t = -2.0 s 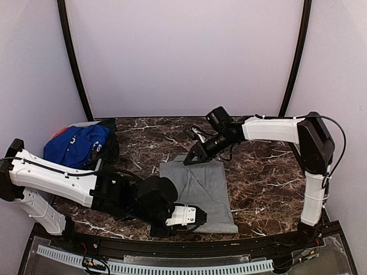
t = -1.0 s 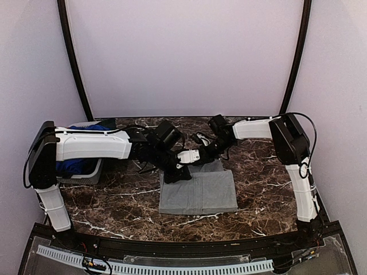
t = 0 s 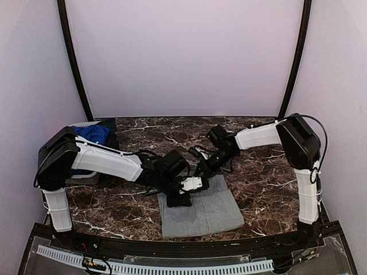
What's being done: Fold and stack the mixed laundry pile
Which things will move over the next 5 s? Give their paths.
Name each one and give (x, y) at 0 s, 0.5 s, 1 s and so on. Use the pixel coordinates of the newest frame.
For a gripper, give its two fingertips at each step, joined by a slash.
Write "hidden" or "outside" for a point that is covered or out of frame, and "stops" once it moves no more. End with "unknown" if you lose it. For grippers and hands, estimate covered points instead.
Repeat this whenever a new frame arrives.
grey collared shirt: (200, 208) (199, 210) (200, 211) (202, 217) (201, 220) (199, 217) (195, 208) (192, 205) stops
robot's left gripper: (189, 198)/(190, 204) (191, 185)/(193, 197) (194, 201)/(196, 210) (199, 214)/(199, 216) (197, 213)/(197, 214) (192, 205)/(192, 206) (185, 186)/(185, 187) (181, 181)/(181, 184) (161, 160)/(168, 170) (145, 189)/(156, 191) (154, 190)/(157, 190)
robot's right gripper: (193, 180)/(196, 180) (197, 161)/(198, 161) (194, 171)/(194, 171) (194, 174)/(194, 174) (193, 182)/(193, 182) (191, 187)/(191, 187) (191, 187)/(191, 187) (191, 180)/(194, 180) (210, 151)/(215, 152) (212, 170)/(217, 171) (210, 174)/(210, 174)

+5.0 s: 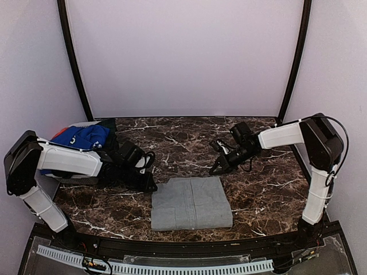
grey collared shirt: (191, 203) (191, 203) (191, 200) (191, 190) (194, 175) (194, 175) (194, 175) (195, 174) (197, 171) (198, 169) (199, 168)
robot's left gripper: (154, 189)/(157, 189) (154, 187)/(156, 187) (156, 184)/(156, 184) (155, 173)/(156, 173) (154, 157)/(162, 157) (137, 126)/(155, 125) (169, 183)/(179, 187) (181, 187)/(191, 188) (180, 185)/(190, 183) (186, 160)/(197, 157) (179, 172)/(192, 167)
robot's right gripper: (210, 174)/(210, 174) (212, 178)/(217, 179) (216, 177)/(216, 177) (215, 172)/(215, 172) (217, 155)/(224, 155) (219, 121)/(234, 123) (198, 168)/(208, 173) (190, 172)/(198, 179) (197, 180)/(206, 187) (197, 157)/(203, 165) (202, 165)/(209, 173)

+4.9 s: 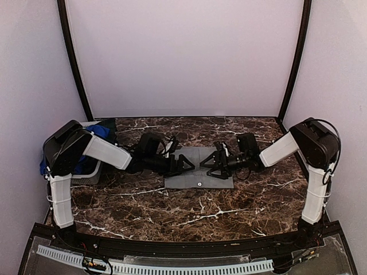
grey collared shirt: (199, 168) (199, 168) (199, 168) (199, 168) (198, 169) (199, 169) (199, 170) (199, 171) (206, 172) (244, 157) (298, 154)
robot's left gripper: (180, 172)/(193, 167) (183, 155)/(199, 164) (218, 180)/(222, 190) (225, 182)/(227, 188) (226, 190)/(226, 190) (228, 184)/(228, 184) (230, 181)/(230, 182) (229, 183)/(229, 183) (223, 177)/(227, 187) (208, 168)/(217, 183) (203, 165)/(212, 180)
robot's right gripper: (201, 165)/(208, 174) (220, 147)/(228, 153) (238, 164)/(246, 173) (242, 166)/(251, 175) (238, 173)/(244, 182) (234, 171)/(240, 182) (223, 166)/(228, 179) (215, 164)/(218, 172) (220, 170)/(220, 171) (258, 148)/(258, 148) (300, 134)/(301, 133)

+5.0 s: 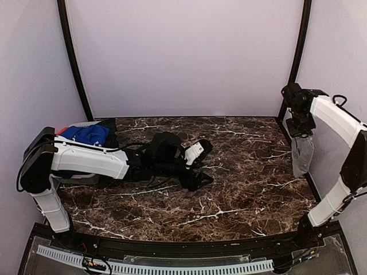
grey collared shirt: (302, 154) (246, 159) (228, 165) (226, 163) (229, 165) (229, 167) (226, 167) (225, 168) (224, 167) (231, 161) (243, 151)
robot's left gripper: (203, 165)/(212, 180) (184, 155)/(195, 168) (168, 148)/(181, 158) (177, 139)/(190, 146) (207, 167)/(215, 170) (199, 172)/(210, 174) (202, 162)/(210, 164) (191, 179)/(202, 181) (178, 152)/(193, 154) (171, 151)/(188, 154) (164, 148)/(181, 151)
robot's right gripper: (300, 133)/(300, 133) (229, 164)/(230, 164) (188, 178)/(201, 168) (216, 124)/(226, 125) (237, 161)/(243, 163) (243, 165)/(253, 167) (239, 166)/(246, 168) (239, 178)/(249, 179) (215, 166)/(233, 165) (221, 169)/(237, 167) (241, 148)/(254, 149)

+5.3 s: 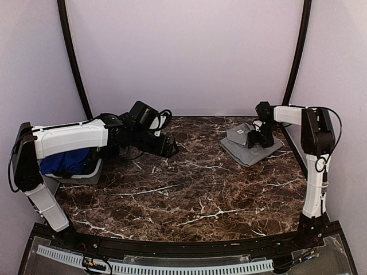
grey collared shirt: (251, 145) (253, 146) (256, 145) (262, 140) (264, 138) (264, 138) (264, 135) (263, 131) stops
robot's left gripper: (161, 148)/(178, 151) (161, 147)/(178, 151) (161, 145)/(177, 148) (159, 144)/(176, 148) (159, 146)/(176, 150) (161, 147)/(177, 150) (160, 146)/(177, 149) (157, 144)/(175, 148) (106, 125)/(128, 120) (69, 136)/(89, 128) (82, 136)/(82, 136)
robot's right gripper: (248, 148)/(262, 147) (224, 146)/(236, 142) (223, 156)/(231, 154) (232, 142)/(239, 141) (239, 127)/(252, 125) (258, 164)/(273, 164) (257, 152)/(271, 152) (255, 144)/(268, 144) (245, 131)/(264, 128) (242, 127)/(261, 124) (247, 115)/(265, 116)

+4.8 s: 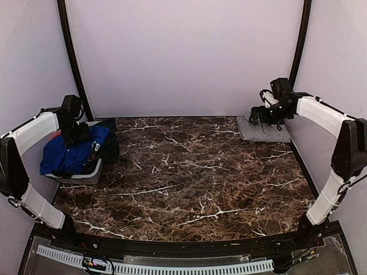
blue printed T-shirt: (73, 149) (71, 140) (175, 106) (207, 167) (218, 202) (215, 193) (210, 176) (210, 176) (208, 175) (203, 172) (201, 170)
robot's left gripper: (74, 143)/(88, 138) (84, 100)/(85, 99) (176, 51)/(177, 51) (121, 109)/(137, 105) (154, 152)/(167, 156) (146, 168)/(158, 170) (129, 161)/(135, 162) (127, 151)/(140, 151) (131, 162)/(143, 162) (133, 166)/(146, 167) (138, 151)/(138, 151)
robot's right gripper: (249, 121)/(267, 121) (245, 108)/(262, 110) (242, 106)/(258, 110) (243, 112)/(258, 114) (225, 157)/(237, 156) (221, 192)/(231, 188) (216, 152)/(229, 146) (203, 192)/(216, 180) (205, 215)/(217, 203) (226, 204)/(226, 203) (250, 179)/(251, 179)

